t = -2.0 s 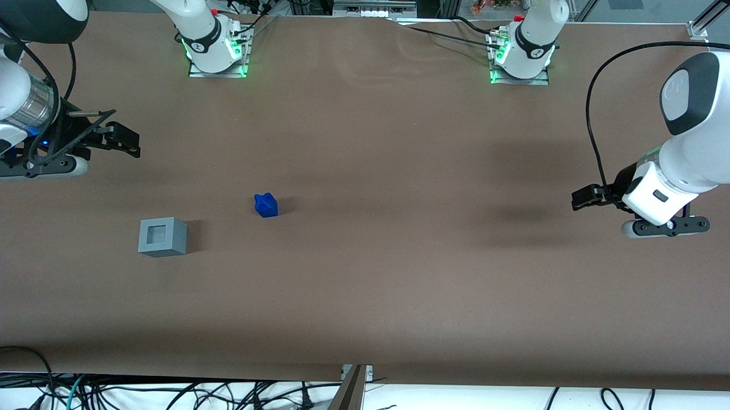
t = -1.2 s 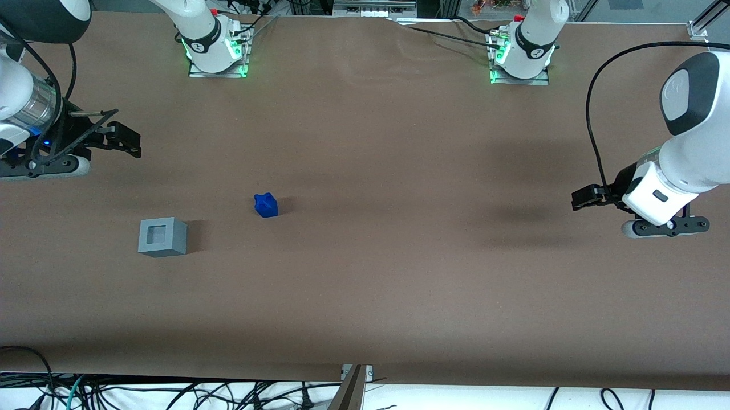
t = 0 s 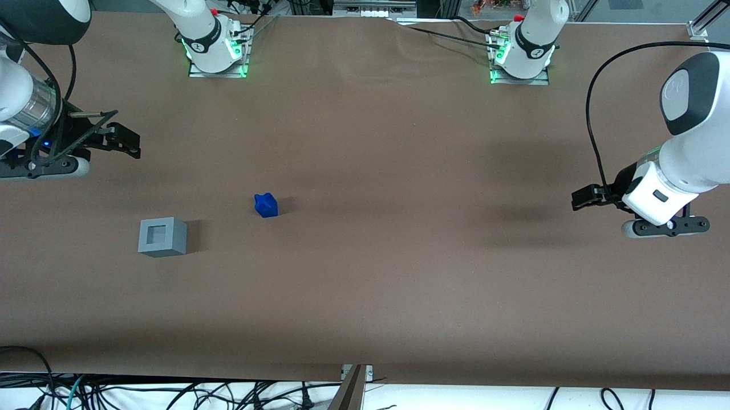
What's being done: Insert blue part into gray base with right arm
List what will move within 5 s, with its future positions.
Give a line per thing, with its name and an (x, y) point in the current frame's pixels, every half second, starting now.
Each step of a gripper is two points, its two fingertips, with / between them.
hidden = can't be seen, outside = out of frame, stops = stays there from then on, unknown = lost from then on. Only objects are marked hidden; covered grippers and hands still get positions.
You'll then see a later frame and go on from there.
blue part: (266, 205) (266, 205) (266, 205) (266, 205) (266, 205) (266, 205) (266, 205) (266, 205) (267, 205) (271, 205) (241, 212)
gripper: (92, 158)/(137, 155) (93, 158)/(139, 155) (93, 158)/(138, 156) (95, 160)/(140, 157) (150, 175)/(192, 173) (221, 197)/(255, 198) (251, 205)/(282, 207) (259, 204)/(288, 208) (258, 203)/(287, 206) (264, 204)/(282, 204) (241, 208)/(258, 207)

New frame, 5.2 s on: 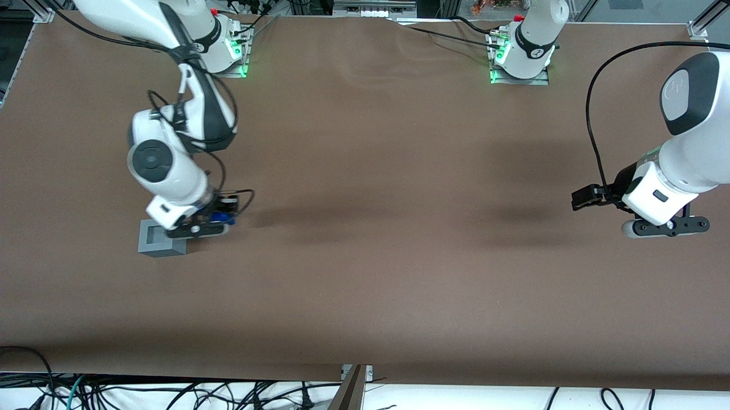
blue part: (224, 215) (171, 222) (147, 221) (148, 226) stops
gripper: (209, 216)/(227, 214) (143, 223)/(162, 218) (133, 222)/(152, 218) (135, 226)/(153, 222) (137, 229)/(155, 224) (139, 232)/(157, 228) (139, 236)/(157, 232) (139, 236)/(157, 233) (139, 232)/(156, 230) (142, 230)/(159, 228) (132, 237)/(164, 233)

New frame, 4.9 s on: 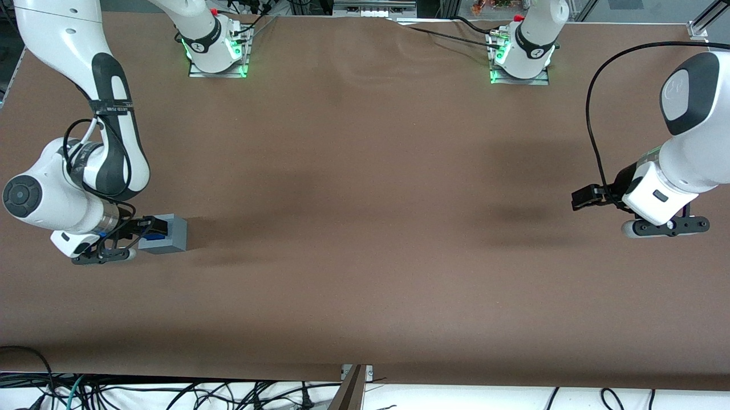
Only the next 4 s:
gripper: (133, 236)/(165, 233) (118, 225)/(153, 219) (102, 188)/(141, 181) (99, 182)/(140, 174) (104, 182)/(146, 173) (94, 174)/(136, 166) (90, 174)/(134, 165) stops

